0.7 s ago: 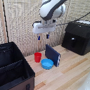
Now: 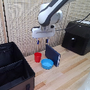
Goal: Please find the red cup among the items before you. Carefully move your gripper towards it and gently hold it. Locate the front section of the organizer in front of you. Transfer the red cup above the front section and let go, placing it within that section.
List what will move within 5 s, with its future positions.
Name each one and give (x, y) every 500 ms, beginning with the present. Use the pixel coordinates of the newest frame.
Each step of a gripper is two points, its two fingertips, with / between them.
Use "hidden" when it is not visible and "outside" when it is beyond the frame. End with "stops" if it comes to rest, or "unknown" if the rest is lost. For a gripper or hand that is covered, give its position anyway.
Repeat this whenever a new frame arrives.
red cup: (38, 57) (38, 57) (38, 57) (38, 57) (38, 54) (37, 51) (36, 47) (33, 40) (28, 33) (21, 30) (15, 36)
gripper: (47, 42)/(39, 43) (47, 49)/(39, 49) (46, 54)/(38, 54) (45, 56)/(38, 57) (43, 56)/(40, 56) (41, 53)/(41, 53) (41, 44)/(41, 44) (38, 37)/(38, 37) (33, 29)/(33, 29) (26, 25)/(25, 25) (21, 30)/(21, 30)

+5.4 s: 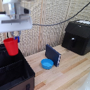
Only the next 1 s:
red cup: (11, 47) (10, 64) (11, 70)
gripper: (18, 42)/(18, 42) (17, 59)/(17, 59) (17, 65)/(16, 65)

